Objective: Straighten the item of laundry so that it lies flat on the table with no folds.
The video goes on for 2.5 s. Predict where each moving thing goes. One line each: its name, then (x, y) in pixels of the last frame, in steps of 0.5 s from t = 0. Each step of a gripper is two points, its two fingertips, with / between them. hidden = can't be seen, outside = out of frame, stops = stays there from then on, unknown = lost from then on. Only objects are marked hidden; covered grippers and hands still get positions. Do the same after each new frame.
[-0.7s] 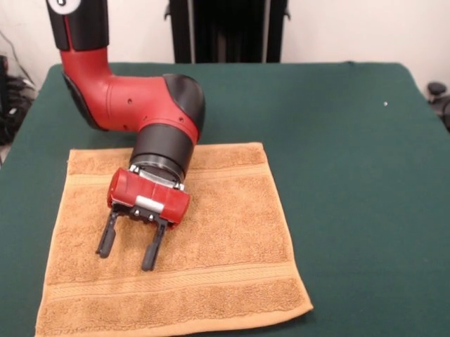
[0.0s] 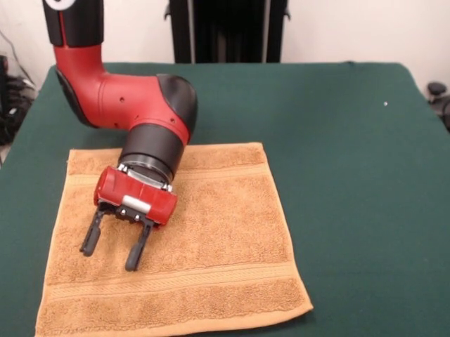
gripper: (127, 268)/(94, 256) (122, 270)/(89, 258) (118, 273)/(85, 261) (112, 278)/(79, 265) (105, 283)/(72, 269) (101, 286)/(68, 273)

